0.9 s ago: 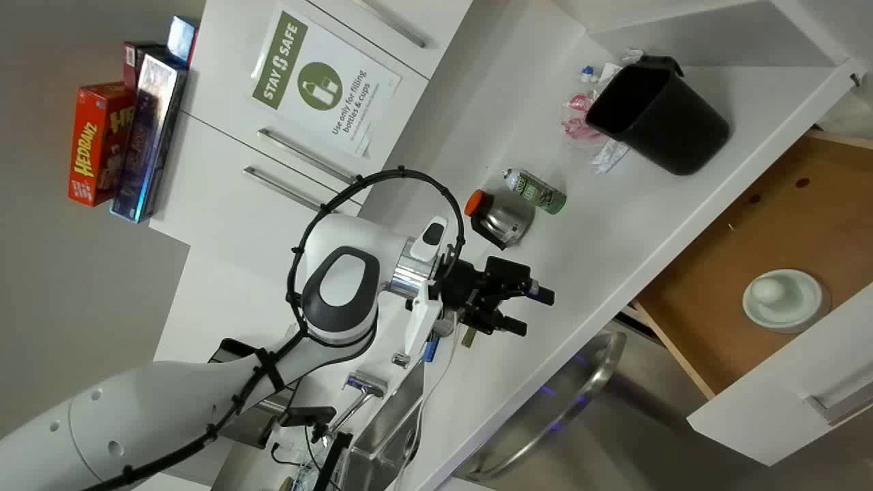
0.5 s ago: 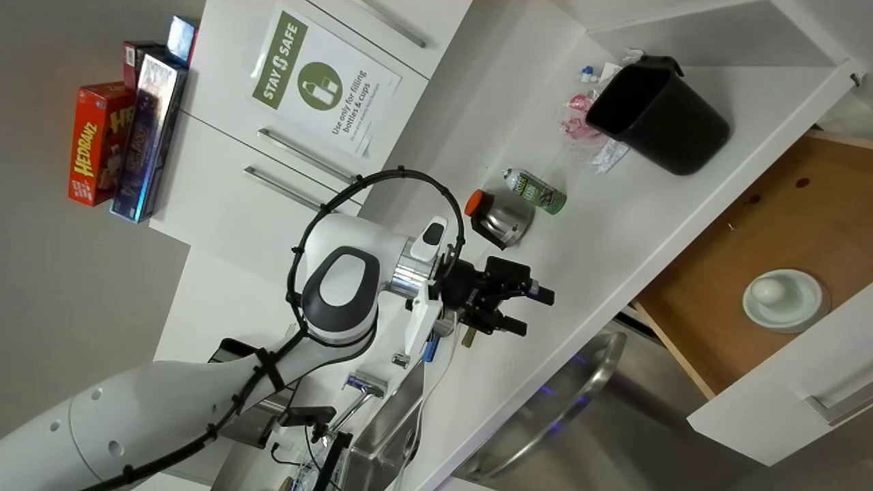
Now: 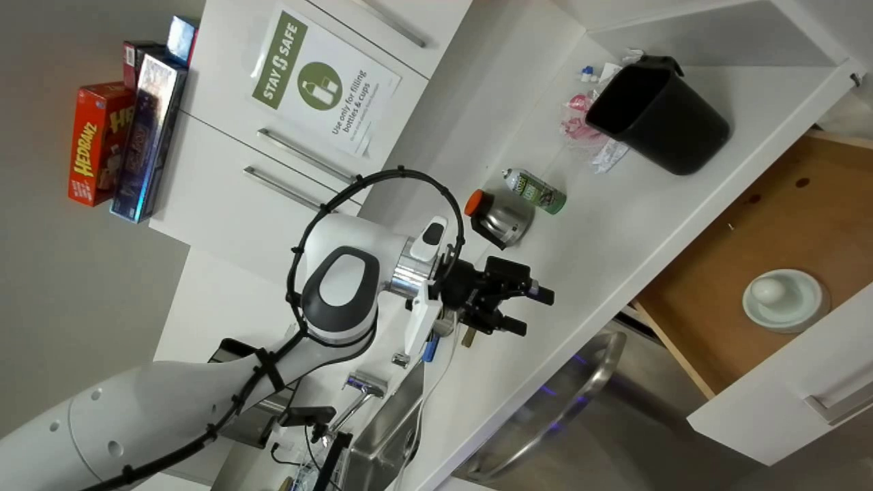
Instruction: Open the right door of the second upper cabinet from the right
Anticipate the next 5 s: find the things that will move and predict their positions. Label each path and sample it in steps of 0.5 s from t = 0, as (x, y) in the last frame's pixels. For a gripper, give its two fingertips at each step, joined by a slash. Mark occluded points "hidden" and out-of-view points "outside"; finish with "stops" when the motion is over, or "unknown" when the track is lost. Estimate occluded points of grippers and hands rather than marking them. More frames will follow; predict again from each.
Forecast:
gripper: (552, 297)/(526, 327) (552, 297)/(526, 327) (530, 266)/(507, 296) (443, 199)/(420, 227) (379, 176)/(356, 200) (379, 175)/(356, 200) (353, 170)/(333, 197) (289, 165)/(274, 195) (300, 165)/(288, 194) (301, 147)/(289, 175) (302, 148)/(294, 164)

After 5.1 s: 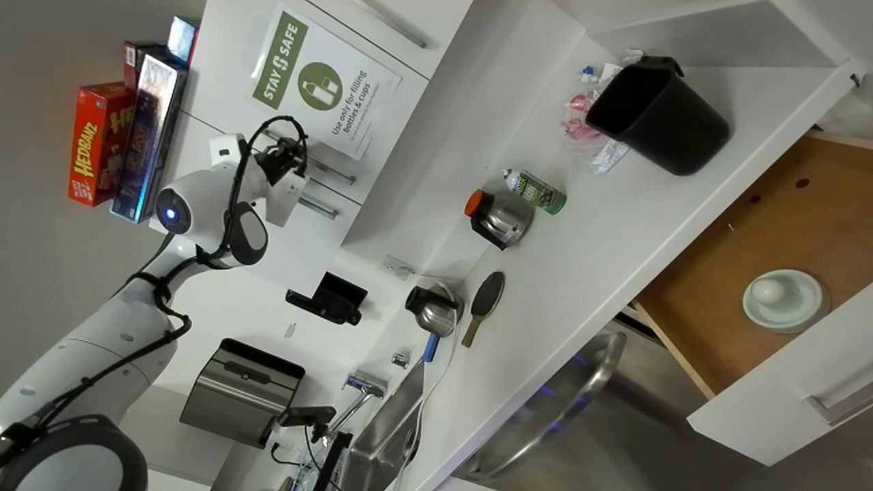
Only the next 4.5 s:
white cabinet door with green sign: (299, 87) (299, 87) (296, 87) (292, 85) (288, 81) (288, 73) (292, 62) (297, 50) (306, 37) (313, 27)
gripper: (302, 148)/(295, 162) (301, 148)/(299, 153) (297, 150)/(294, 156) (292, 148)/(288, 155) (288, 138)/(284, 145) (288, 129)/(283, 136) (299, 105)/(287, 119) (356, 51)/(313, 82) (355, 19)/(311, 57) (326, 19)/(299, 67)

